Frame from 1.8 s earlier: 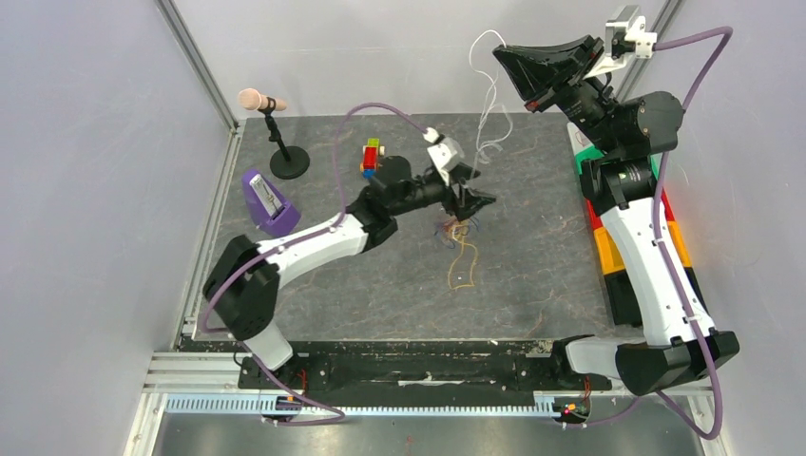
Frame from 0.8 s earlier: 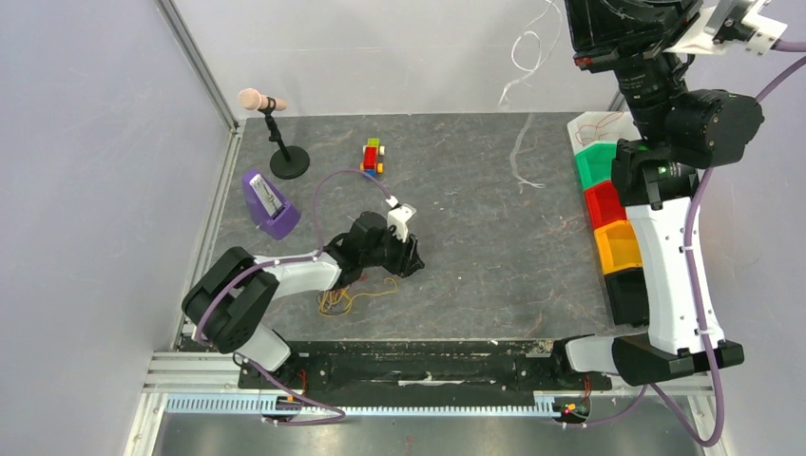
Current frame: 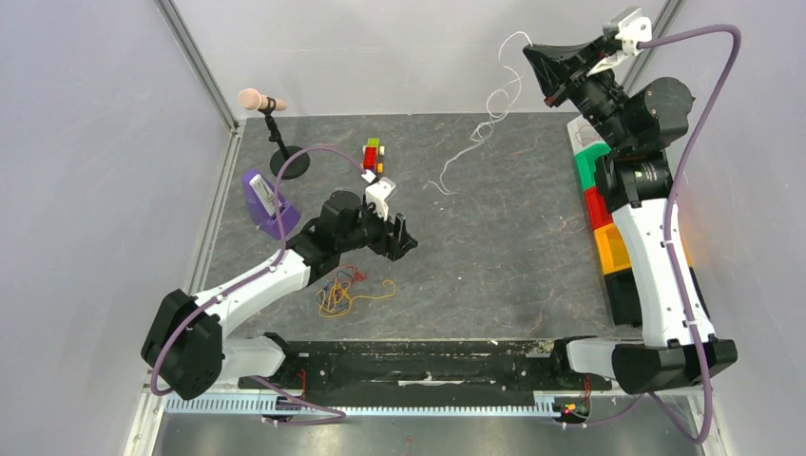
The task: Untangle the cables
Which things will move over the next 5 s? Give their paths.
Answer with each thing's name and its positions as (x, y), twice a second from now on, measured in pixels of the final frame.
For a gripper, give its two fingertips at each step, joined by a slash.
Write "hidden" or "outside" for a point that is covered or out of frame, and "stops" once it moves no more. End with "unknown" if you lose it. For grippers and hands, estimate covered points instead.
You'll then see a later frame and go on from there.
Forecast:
white cable: (486, 116) (569, 69) (601, 88) (619, 102) (629, 107) (641, 123) (630, 147) (617, 162) stops
robot's left gripper: (397, 228)/(416, 241) (396, 229)/(415, 242) (394, 227)/(413, 240) (391, 227)/(411, 239) (390, 229)/(410, 240) (389, 229)/(409, 240) (388, 229)/(408, 240) (384, 232)/(405, 243) (378, 233)/(398, 242) (376, 234)/(397, 243) (341, 235)/(359, 251)
robot's right gripper: (529, 45)/(530, 44) (600, 8)/(601, 8) outside outside outside (732, 0)/(733, 0) (673, 79)/(673, 79) (656, 111)/(656, 111) (617, 143)/(617, 143) (617, 164)/(625, 161) (603, 154)/(634, 147)

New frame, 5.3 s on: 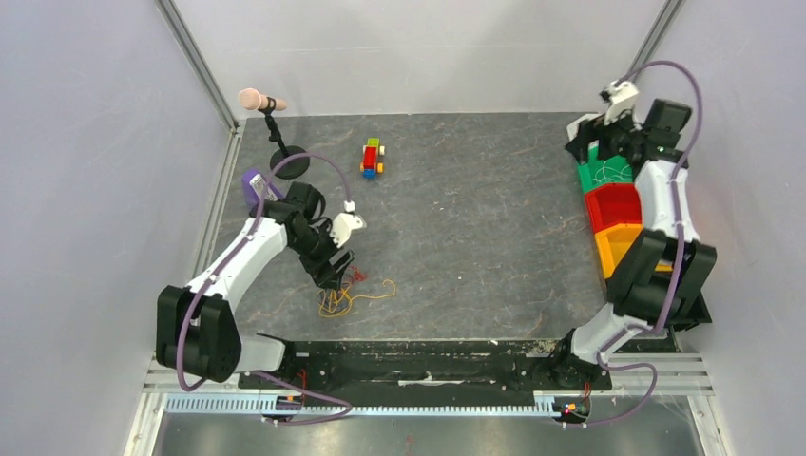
yellow cable: (349, 299) (370, 290) (427, 255) (431, 253) (430, 253) (430, 249) (432, 234) (409, 232) (423, 182) (469, 147) (465, 135)
blue cable: (338, 285) (358, 278) (413, 242) (413, 242) (412, 239) (413, 237) (426, 237) (415, 240) (420, 245) (459, 239) (455, 238)
red cable: (351, 277) (371, 270) (413, 231) (410, 230) (409, 228) (412, 228) (436, 233) (414, 234) (420, 234) (469, 223) (456, 223)
robot's left gripper: (327, 267)/(339, 288) (370, 281)/(370, 281) (414, 243)/(414, 243) (414, 239)/(414, 239) (413, 237)/(413, 237) (401, 238)/(401, 238) (368, 224)/(384, 230) (414, 202)/(427, 221) (399, 252)/(407, 259) (378, 242)/(393, 252) (460, 181)/(474, 199)
robot's right gripper: (566, 147)/(594, 133) (505, 208)/(522, 198) (460, 234)/(470, 220) (431, 230)/(435, 222) (418, 240)/(422, 236) (426, 230)/(426, 229) (428, 212)/(428, 212) (417, 201)/(417, 201) (446, 88)/(446, 88) (482, 23)/(482, 23) (474, 11)/(474, 11)

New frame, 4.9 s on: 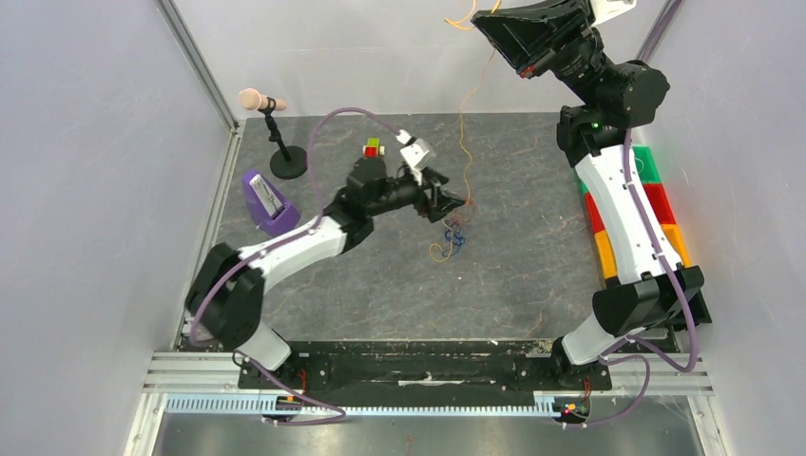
yellow cable: (463, 136) (476, 126) (488, 161) (443, 228) (442, 248) (443, 264) (442, 267) (443, 267) (443, 261) (440, 249) (442, 245)
blue cable: (455, 237) (453, 247) (420, 249) (422, 263) (422, 271) (421, 277) (419, 279) (419, 279) (421, 273) (426, 258) (427, 254)
red cable: (458, 220) (442, 242) (407, 251) (414, 251) (417, 258) (418, 265) (417, 270) (416, 270) (415, 267) (415, 255) (422, 243)
robot's left gripper: (450, 181)/(464, 200) (437, 227)/(445, 233) (406, 235)/(406, 235) (411, 236)/(411, 236) (416, 246)/(416, 246) (418, 246)/(418, 246) (412, 256)/(412, 256) (411, 257)/(411, 257) (413, 257)/(413, 257) (386, 257)/(398, 270) (413, 228)/(427, 245)
robot's right gripper: (475, 14)/(475, 14) outside (519, 10)/(519, 10) (449, 211)/(449, 211) (432, 236)/(432, 234) (429, 246)/(429, 237) (430, 249)/(435, 227) (427, 246)/(429, 241) (420, 250)/(420, 250) (433, 218)/(434, 218) (427, 218)/(427, 218)

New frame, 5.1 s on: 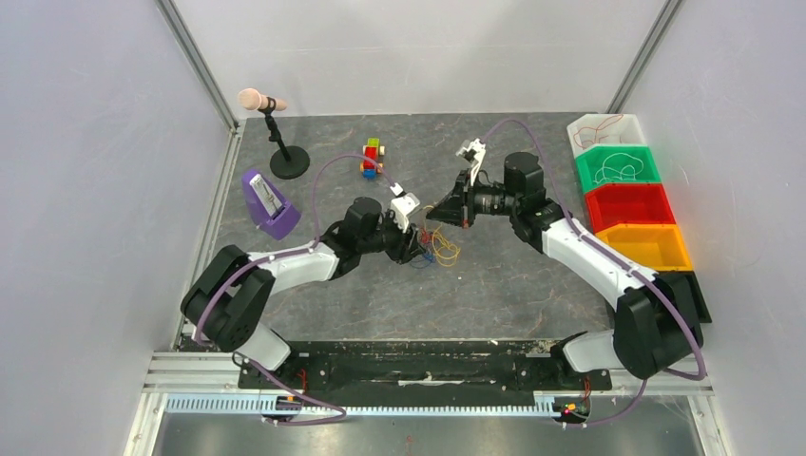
yellow cable: (442, 244) (439, 237) (429, 254) (423, 260) (431, 250) (480, 196) (563, 175) (621, 184) (630, 196) (626, 204) (626, 207)
blue cable: (427, 253) (409, 262) (395, 271) (392, 272) (391, 271) (388, 265) stops
red cable: (424, 239) (398, 250) (384, 259) (382, 262) (379, 262) (369, 262) stops
robot's left gripper: (417, 239)/(424, 247) (381, 249)/(381, 249) (361, 264)/(361, 264) (361, 268)/(362, 268) (356, 268)/(356, 268) (344, 271)/(344, 271) (342, 252)/(353, 270) (347, 239)/(360, 258) (348, 233)/(362, 252) stops
robot's right gripper: (427, 214)/(427, 214) (455, 195)/(455, 194) (426, 247)/(437, 233) (411, 269)/(423, 244) (428, 243)/(428, 242) (478, 178)/(479, 177) (550, 110)/(551, 109) (635, 156)/(636, 156) (638, 158)/(638, 158) (620, 203)/(620, 203) (618, 214)/(628, 201)

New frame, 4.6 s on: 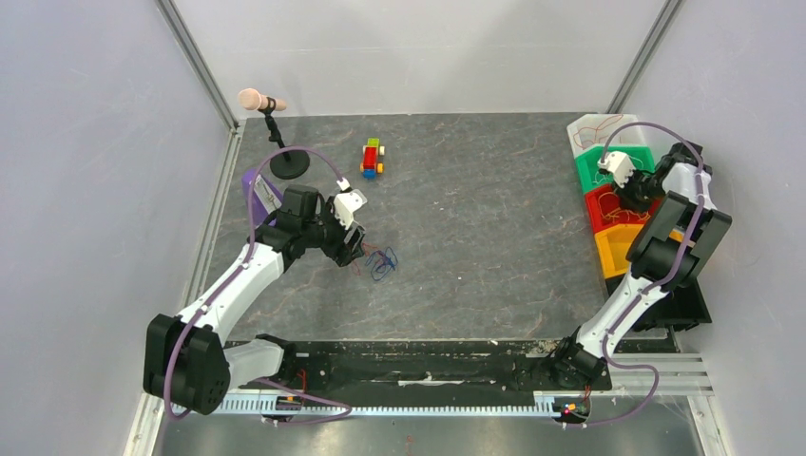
blue cable: (383, 263) (383, 263) (383, 263) (386, 266) (395, 268) (399, 267) (399, 266) (400, 273) (405, 264) (403, 249) (417, 241)
red cable: (365, 258) (365, 258) (365, 258) (374, 263) (387, 264) (392, 264) (393, 265) (392, 271) (395, 264) (377, 238) (363, 251)
robot's left gripper: (347, 233)/(363, 251) (347, 230)/(362, 249) (338, 243)/(349, 265) (355, 255)/(353, 270) (383, 264)/(383, 264) (382, 258)/(385, 269) (389, 240)/(385, 263) (386, 265)/(386, 265) (390, 259)/(390, 259) (361, 235)/(361, 235) (339, 255)/(339, 255)
robot's right gripper: (621, 206)/(622, 205) (617, 214)/(633, 194) (592, 193)/(614, 163) (491, 233)/(509, 219) (455, 243)/(474, 236) (412, 261)/(428, 254) (422, 270)/(439, 265) (424, 266)/(441, 262) (406, 265)/(420, 263) (423, 272)/(423, 272) (486, 234)/(486, 234)

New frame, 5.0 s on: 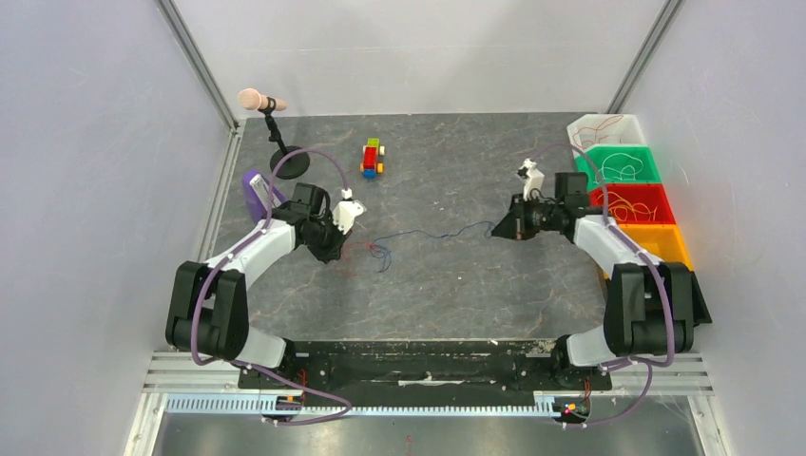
blue cable: (418, 241) (423, 247) (427, 251) (426, 253) (484, 241) (510, 217) (581, 214) (628, 226) (631, 249) (627, 255) (627, 256)
red cable: (361, 252) (370, 258) (395, 255) (404, 253) (361, 228) (347, 234) (372, 249) (387, 256) stops
robot's left gripper: (338, 256)/(338, 256) (363, 264)/(363, 264) (393, 262)/(393, 262) (391, 261)/(391, 261) (347, 233)/(347, 233) (322, 243)/(322, 243) (365, 258)/(365, 258) (370, 256)/(370, 256) stops
robot's right gripper: (492, 232)/(492, 232) (482, 240)/(482, 240) (451, 244)/(462, 235) (425, 268)/(438, 248) (477, 239)/(477, 239) (522, 232)/(523, 231) (578, 185)/(578, 185) (649, 227)/(649, 226) (653, 250)/(653, 249) (645, 258)/(646, 257) (641, 258)/(649, 231)

